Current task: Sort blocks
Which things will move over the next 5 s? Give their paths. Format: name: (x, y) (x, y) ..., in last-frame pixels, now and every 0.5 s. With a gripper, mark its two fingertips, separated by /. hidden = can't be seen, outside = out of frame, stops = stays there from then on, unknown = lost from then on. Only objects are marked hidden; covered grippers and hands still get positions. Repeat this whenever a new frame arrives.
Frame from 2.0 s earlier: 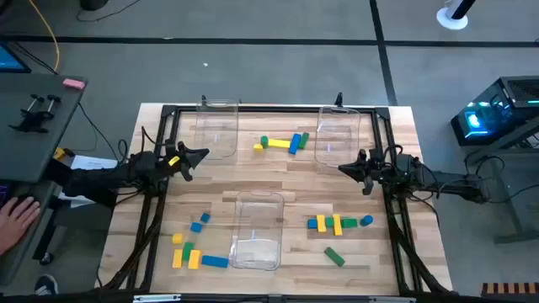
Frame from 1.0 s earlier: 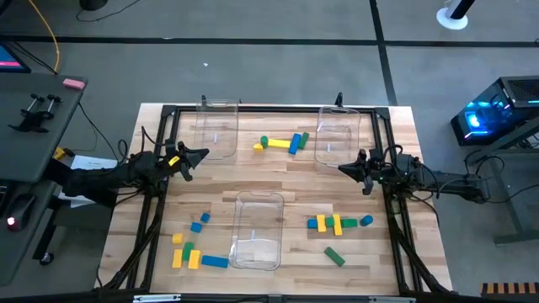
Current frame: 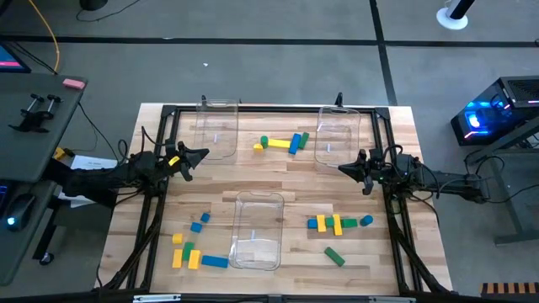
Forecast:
robot's right gripper: (338, 167)/(338, 167) (338, 167)/(338, 167) (338, 167)/(338, 167) (338, 167)/(338, 167) (338, 167)/(338, 167) (368, 121)/(368, 121) (354, 193)/(354, 193) (361, 232)/(364, 224) (369, 220)/(375, 210) (366, 222)/(374, 215) (367, 222)/(377, 218)

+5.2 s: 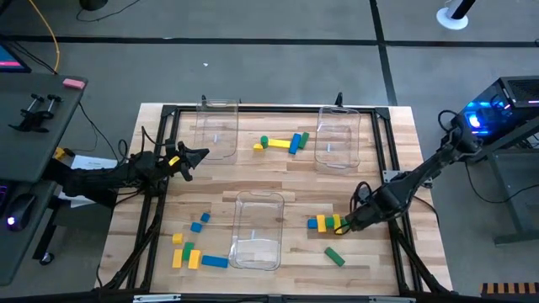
blue cylinder block: hidden (373, 226) hidden hidden hidden hidden hidden hidden hidden (336, 141) (339, 136)
robot's right gripper: (363, 222)/(373, 218) (365, 224)/(375, 220) (366, 230)/(378, 231) (357, 226)/(367, 225) (364, 218)/(369, 209) (356, 203)/(357, 193) (348, 204)/(348, 196) (336, 195)/(338, 188) (335, 139)/(344, 134) (306, 135)/(317, 128) (313, 222)/(317, 204)

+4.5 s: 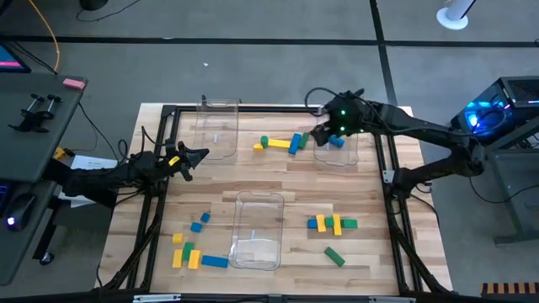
blue cylinder block: (336, 141) (339, 136) (341, 131) (344, 126) (344, 126) (344, 126) hidden (344, 126) stops
blue cube: (312, 224) hidden hidden hidden hidden hidden (331, 155) stops
robot's right gripper: (306, 135)/(317, 128) (313, 222)/(317, 204) (310, 233)/(308, 214) (311, 230)/(311, 218) (308, 183)/(310, 176) (338, 143)/(348, 140) (307, 124)/(319, 124) (287, 133)/(298, 130) (295, 141)/(295, 140) (295, 137)/(295, 137) (297, 141)/(297, 141)

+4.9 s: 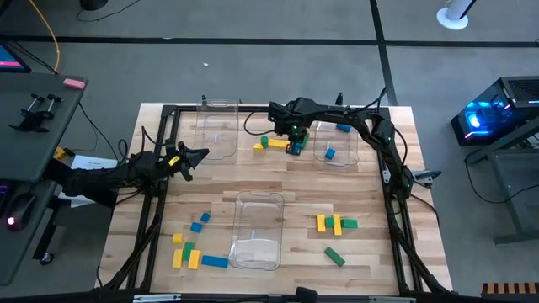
long blue block: (295, 144) (295, 144) (295, 145) (295, 146) hidden hidden (287, 183) (287, 183) (288, 183) (294, 179) (307, 158)
large clear plastic container: (257, 231) (257, 231) (257, 231) (257, 231) (257, 231) (254, 234) (250, 239) stops
robot's right gripper: (297, 140)/(297, 140) (291, 138)/(292, 138) (293, 142)/(293, 142) (295, 143)/(295, 143) (287, 164)/(287, 164) (289, 192)/(289, 192) (287, 177)/(287, 177) (287, 176)/(288, 176) (281, 180)/(291, 179) (289, 184)/(297, 183) (317, 148)/(323, 145)

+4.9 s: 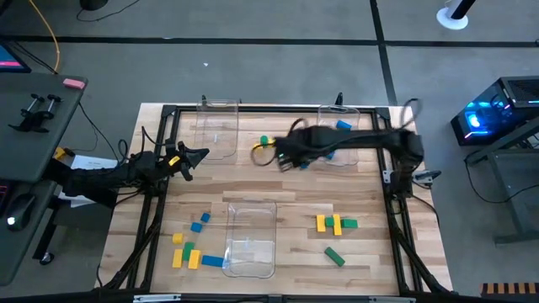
long blue block: (303, 159) (320, 153) (337, 147) (336, 146) hidden hidden hidden hidden hidden hidden hidden
robot's left gripper: (209, 150)/(209, 151) (209, 150)/(209, 150) (209, 150)/(209, 150) (209, 150)/(209, 150) (208, 150)/(208, 150) (201, 185)/(196, 189) (196, 223)/(194, 231) (197, 225)/(194, 233) (198, 226)/(196, 234) (200, 230)/(197, 238) (208, 244)/(205, 253)
robot's right gripper: (299, 158)/(305, 155) (339, 136)/(346, 136) (306, 132)/(320, 130) (254, 174)/(258, 165) (243, 165)/(250, 152) (259, 167)/(268, 152) (279, 168)/(287, 152) stops

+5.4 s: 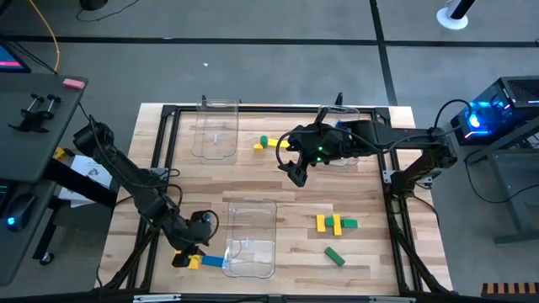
robot's left gripper: (207, 247)/(204, 256) (205, 243)/(201, 255) (204, 230)/(200, 241) (203, 227)/(200, 238) (203, 230)/(201, 235) (260, 164)/(261, 170) (317, 140)/(319, 145) (327, 136)/(332, 149) (259, 157)/(264, 172) (210, 191)/(205, 207) (212, 207)/(204, 222)
robot's right gripper: (279, 167)/(287, 151) (279, 167)/(287, 151) (279, 167)/(287, 151) (278, 168)/(286, 151) (281, 173)/(288, 156) (302, 170)/(314, 156) (294, 143)/(310, 133) (291, 142)/(306, 131) (287, 136)/(302, 123) stops

